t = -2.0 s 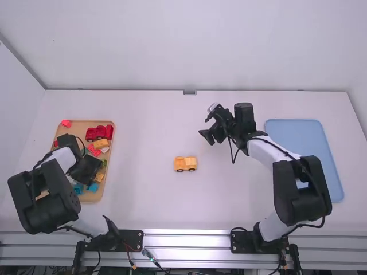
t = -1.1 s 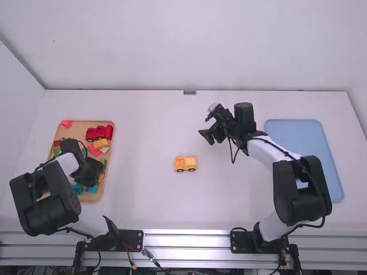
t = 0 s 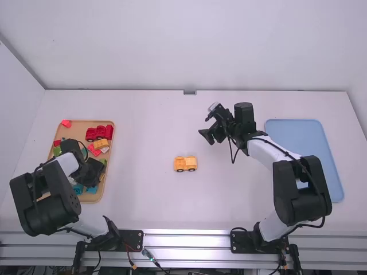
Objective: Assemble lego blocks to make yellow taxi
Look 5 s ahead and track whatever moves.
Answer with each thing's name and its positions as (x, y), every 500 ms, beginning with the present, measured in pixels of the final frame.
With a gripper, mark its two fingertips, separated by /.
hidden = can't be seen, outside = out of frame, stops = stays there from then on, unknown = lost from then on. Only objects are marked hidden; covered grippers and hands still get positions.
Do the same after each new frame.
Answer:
small yellow lego block: (99, 177) (99, 177) (101, 169) (116, 153) (149, 142) (175, 133) (177, 132) (178, 131) (183, 132) (189, 133) (188, 138)
robot's left gripper: (99, 181)/(104, 172) (100, 181)/(104, 174) (101, 177)/(104, 172) (111, 142)/(115, 138) (162, 129)/(165, 132) (178, 134)/(179, 141) (180, 133)/(180, 139) (180, 133)/(180, 139) (180, 134)/(180, 140) (173, 125)/(181, 141) (128, 132)/(149, 131)
robot's right gripper: (199, 131)/(213, 115) (199, 131)/(213, 115) (199, 131)/(213, 115) (193, 128)/(205, 112) (180, 129)/(187, 113) (185, 140)/(183, 123) (177, 140)/(178, 124) (175, 136)/(176, 127) (175, 135)/(175, 129) (180, 128)/(183, 124) (178, 137)/(182, 133)

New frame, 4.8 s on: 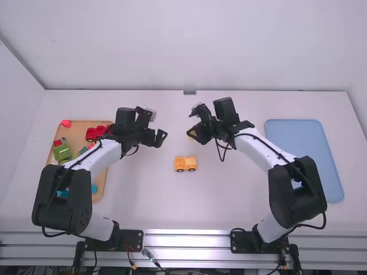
small yellow lego block: (192, 134) (183, 145) (173, 155) (163, 166) (163, 164) (163, 163) (163, 163) (165, 163) (166, 163) (163, 164) (161, 164)
robot's left gripper: (146, 128)/(165, 134) (98, 141)/(118, 130) (86, 147)/(104, 132) (86, 147)/(104, 133) (90, 143)/(109, 131) (116, 134)/(135, 135) (158, 140)/(167, 160) (159, 150)/(159, 171) (162, 160)/(162, 168) (163, 159)/(165, 165) (150, 164)/(156, 162)
robot's right gripper: (187, 133)/(191, 130) (165, 152)/(168, 148) (159, 169)/(160, 163) (159, 167)/(160, 161) (153, 166)/(158, 146) (162, 141)/(171, 121) (197, 140)/(214, 123) (203, 141)/(221, 126) (202, 141)/(220, 126) (203, 138)/(221, 122) (207, 130)/(226, 115)

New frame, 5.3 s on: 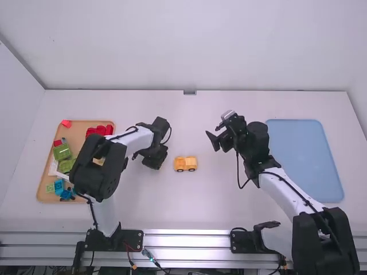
robot's left gripper: (157, 168)/(160, 163) (163, 174)/(164, 155) (160, 175)/(162, 162) (158, 175)/(162, 159) (152, 169)/(160, 150) (152, 124)/(173, 128) (161, 126)/(164, 145) (155, 140)/(149, 162) (159, 151)/(155, 173) (159, 152)/(159, 174) (159, 156)/(160, 176)
robot's right gripper: (206, 132)/(226, 117) (206, 132)/(225, 117) (206, 132)/(225, 117) (206, 132)/(225, 117) (206, 133)/(225, 118) (206, 133)/(225, 118) (206, 133)/(225, 117) (206, 133)/(225, 117) (200, 140)/(217, 122) (199, 163)/(204, 141) (200, 165)/(203, 142)

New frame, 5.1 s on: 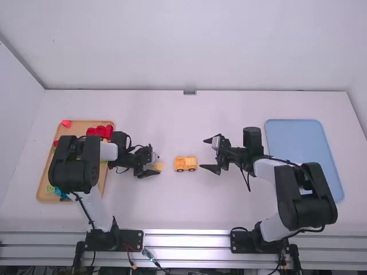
small yellow lego block: (158, 166) (158, 164) (158, 166) (160, 160) (171, 162) (179, 161) (182, 161) stops
robot's left gripper: (159, 158)/(160, 173) (160, 162)/(160, 167) (160, 163)/(160, 171) (162, 158)/(162, 164) (173, 158)/(172, 164) (183, 157)/(182, 163) (183, 159)/(182, 164) (181, 160)/(181, 166) stops
robot's right gripper: (200, 165)/(203, 142) (196, 166)/(199, 142) (196, 166)/(199, 142) (197, 166)/(200, 143) (197, 170)/(200, 147) (195, 172)/(197, 151) (188, 172)/(189, 152) (186, 172)/(185, 157) stops

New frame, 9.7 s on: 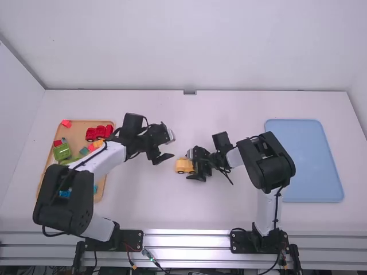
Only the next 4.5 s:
yellow lego roof block: (101, 144) hidden hidden (101, 144) (101, 144) (101, 144) (102, 144) (102, 144) (115, 132) (148, 148)
robot's left gripper: (166, 134)/(173, 155) (135, 128)/(151, 136) (95, 143)/(116, 135) (78, 133)/(101, 130) (94, 136)/(101, 144) (95, 137)/(100, 148) (99, 143)/(101, 148) (99, 143)/(101, 147) (113, 133)/(116, 137) (158, 145)/(157, 150)
robot's right gripper: (187, 177)/(186, 156) (197, 176)/(200, 156) (200, 165)/(205, 144) (200, 164)/(206, 144) (200, 164)/(206, 143) (200, 163)/(206, 143) stops

